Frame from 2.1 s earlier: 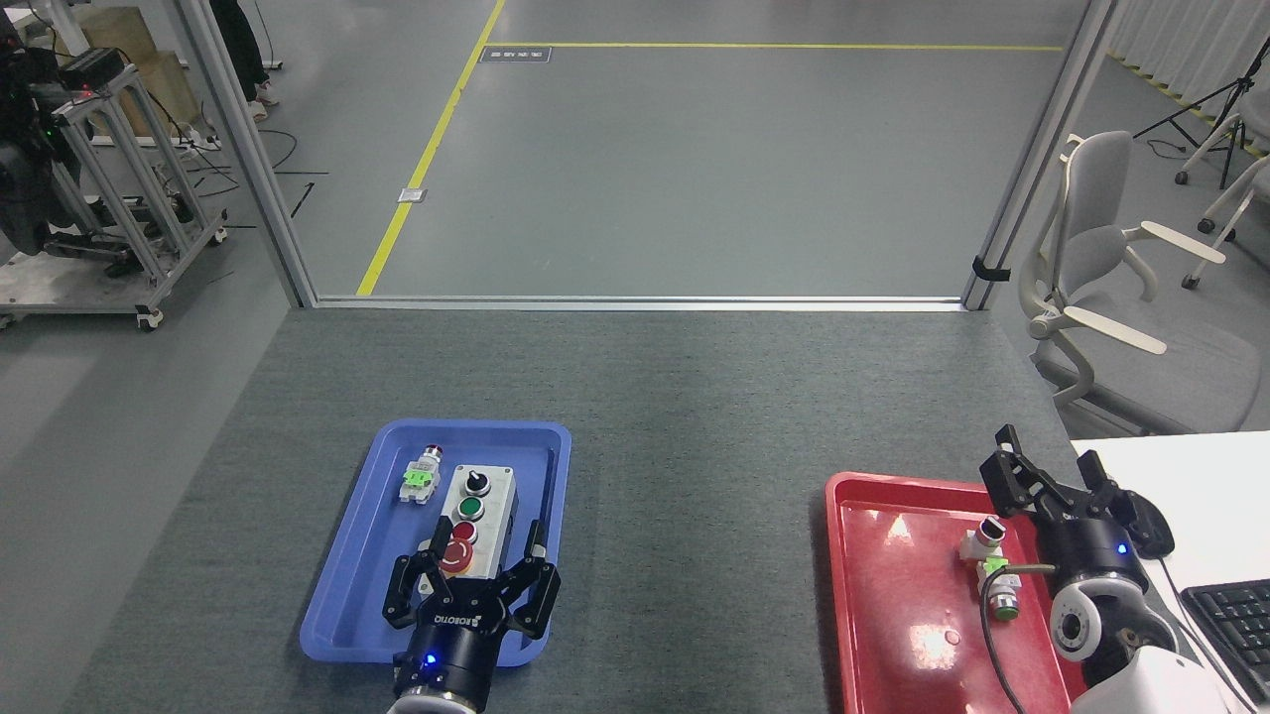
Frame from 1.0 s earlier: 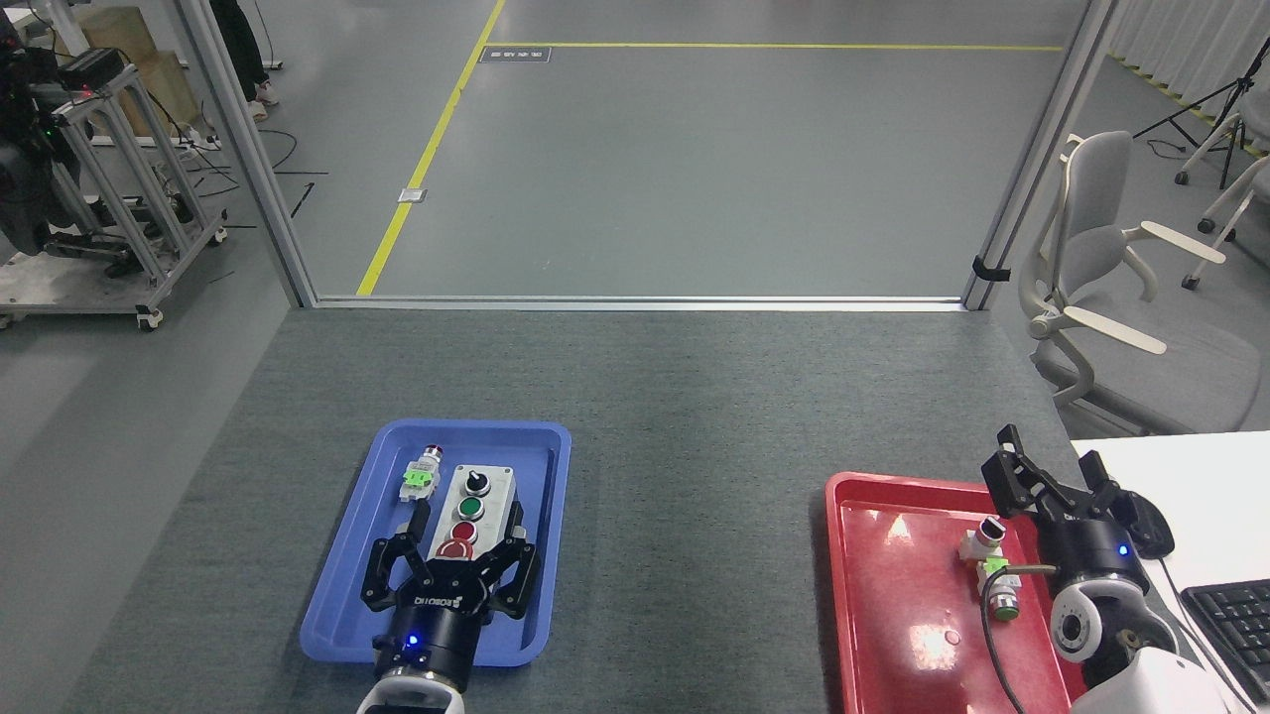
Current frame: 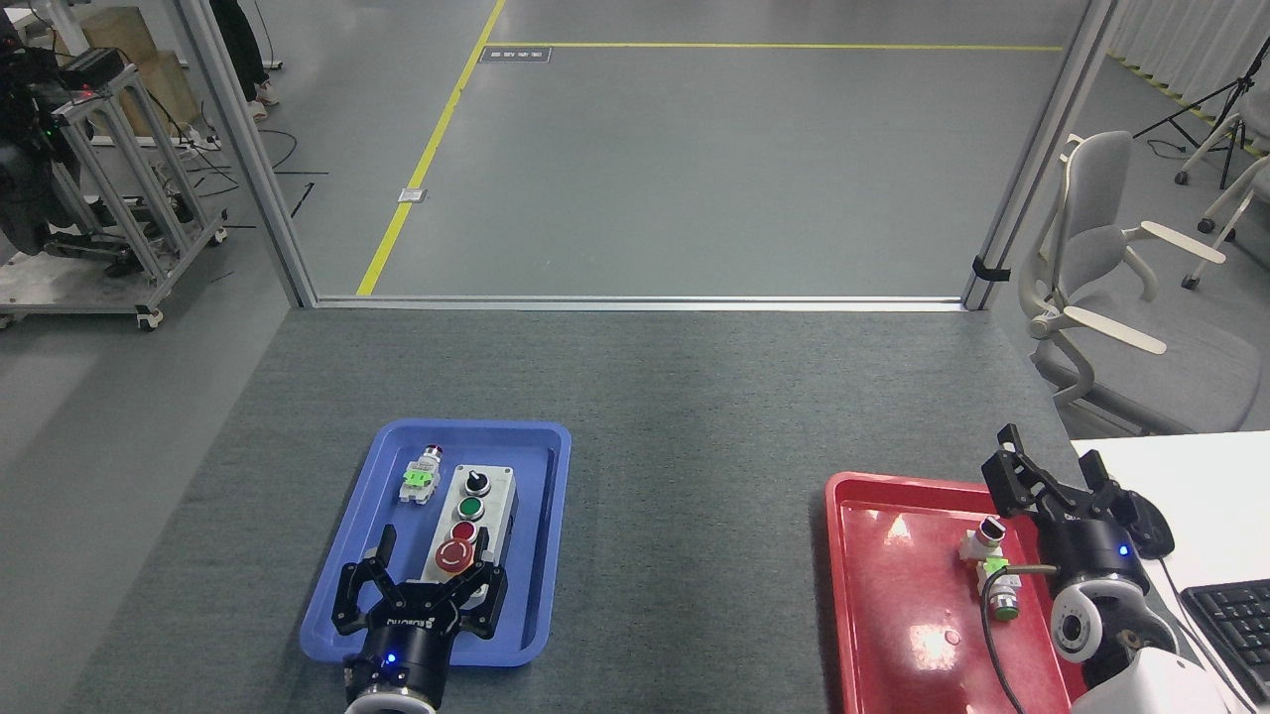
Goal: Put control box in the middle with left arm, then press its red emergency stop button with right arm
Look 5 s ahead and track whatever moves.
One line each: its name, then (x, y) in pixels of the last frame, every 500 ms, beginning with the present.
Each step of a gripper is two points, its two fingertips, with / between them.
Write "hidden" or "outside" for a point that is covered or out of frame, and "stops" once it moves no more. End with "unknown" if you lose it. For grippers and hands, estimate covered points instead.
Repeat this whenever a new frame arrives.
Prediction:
grey control box with buttons: (468, 535) (468, 535) (468, 535) (468, 535) (468, 535) (474, 535) (479, 526) (527, 501) (622, 494) (661, 513) (629, 521)
robot's left gripper: (388, 526)/(473, 526) (389, 549)/(473, 548) (394, 558)/(476, 559) (410, 557)/(490, 562) (416, 564)/(495, 569) (441, 566)/(484, 566) (455, 559)/(476, 559) (485, 515)/(485, 515) (621, 517)/(621, 517) (651, 532)/(651, 532) (623, 543)/(623, 543)

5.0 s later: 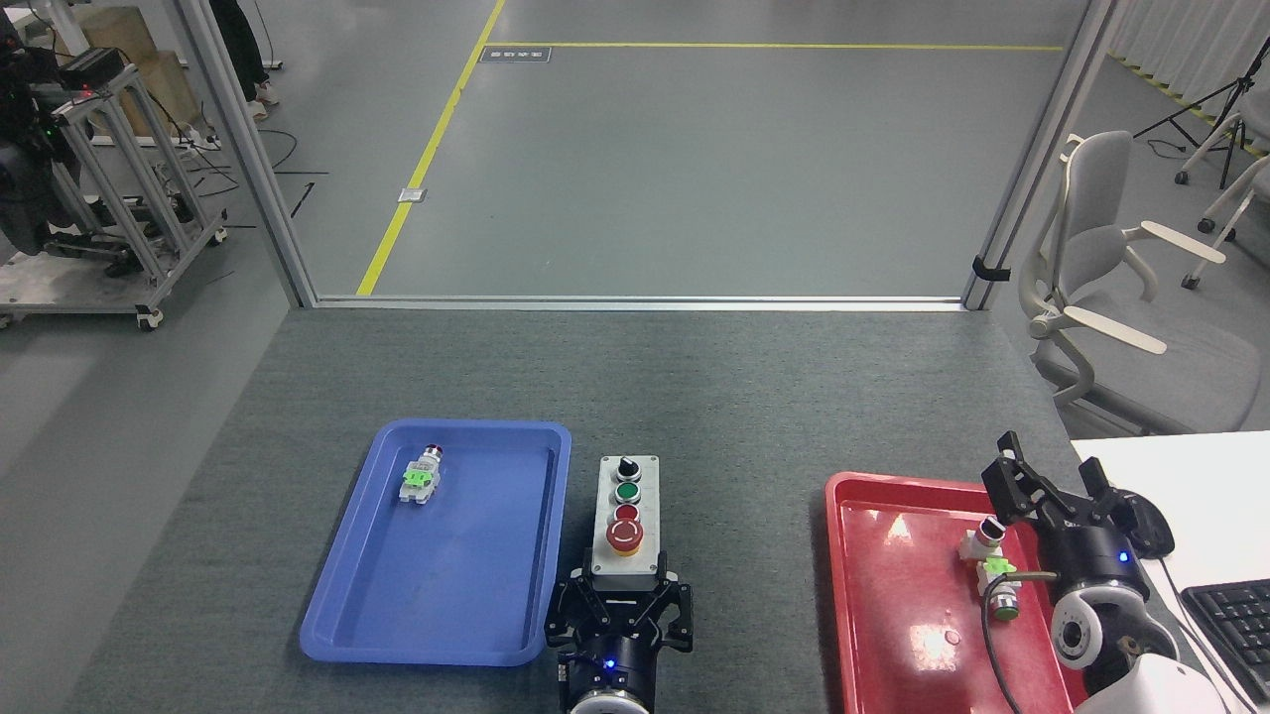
grey control box with buttons: (627, 522) (641, 540) (618, 547) stops
robot's left gripper: (623, 545)/(623, 545) (639, 564)/(639, 564) (571, 578)/(651, 575) (591, 585)/(672, 585) (515, 532)/(605, 527) (330, 436)/(409, 441) (288, 459)/(360, 465) (254, 472)/(332, 470) (329, 494)/(409, 500) (377, 513)/(454, 513) (387, 525)/(462, 521)
robot's right gripper: (1083, 456)/(1006, 435) (1083, 457)/(1006, 436) (1081, 459)/(1006, 438) (1079, 462)/(1007, 441) (1017, 436)/(1017, 436) (817, 429)/(817, 429) (649, 482)/(649, 482) (603, 531)/(603, 531) (609, 543)/(609, 543) (624, 529)/(610, 540) (786, 376)/(724, 376)

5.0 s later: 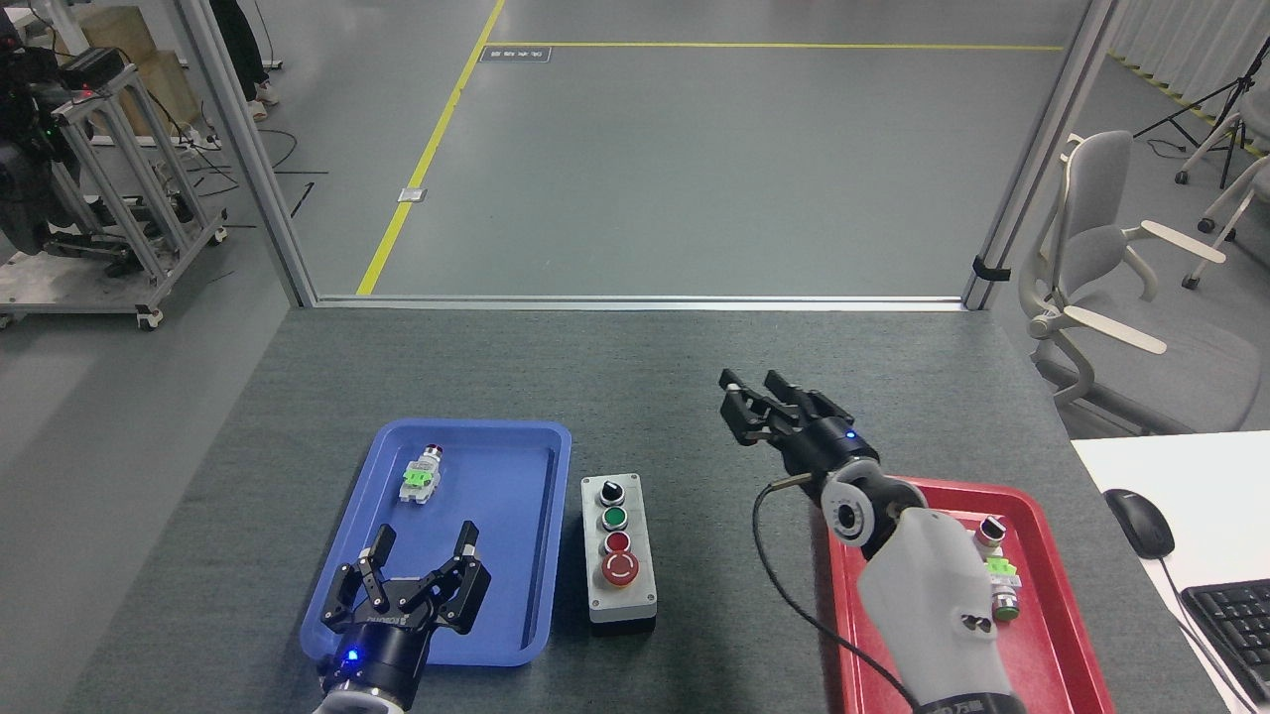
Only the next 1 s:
robot's left gripper: (387, 525)/(462, 520) (373, 520)/(448, 516) (357, 520)/(433, 520)
robot's right gripper: (783, 376)/(721, 377) (924, 452)/(855, 440) (957, 487)/(880, 480)

